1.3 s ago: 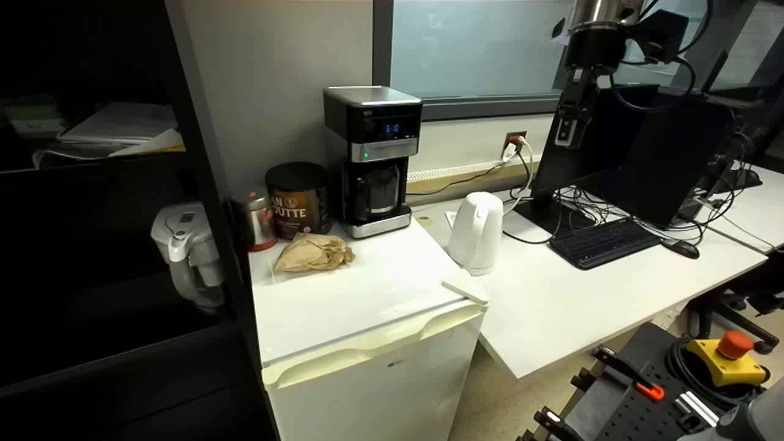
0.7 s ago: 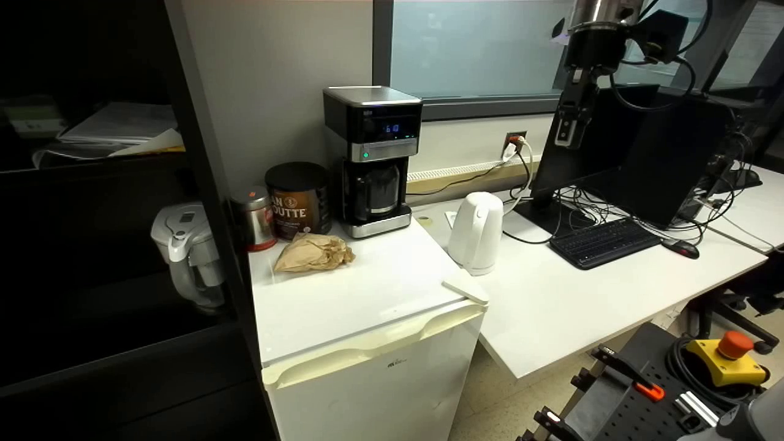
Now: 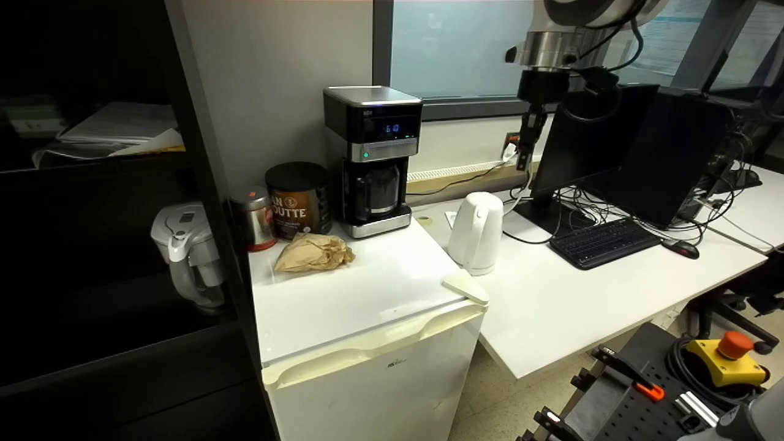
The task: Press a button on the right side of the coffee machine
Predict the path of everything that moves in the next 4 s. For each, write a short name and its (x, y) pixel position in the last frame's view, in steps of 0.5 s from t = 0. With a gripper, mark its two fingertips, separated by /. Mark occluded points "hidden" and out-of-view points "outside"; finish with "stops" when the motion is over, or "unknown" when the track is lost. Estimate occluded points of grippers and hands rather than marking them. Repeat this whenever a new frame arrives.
black robot gripper: (519, 170)/(524, 169) (483, 170)/(487, 170) (452, 158)/(456, 158) (436, 155)/(439, 155) (419, 152)/(423, 152) (410, 149)/(413, 149) stops

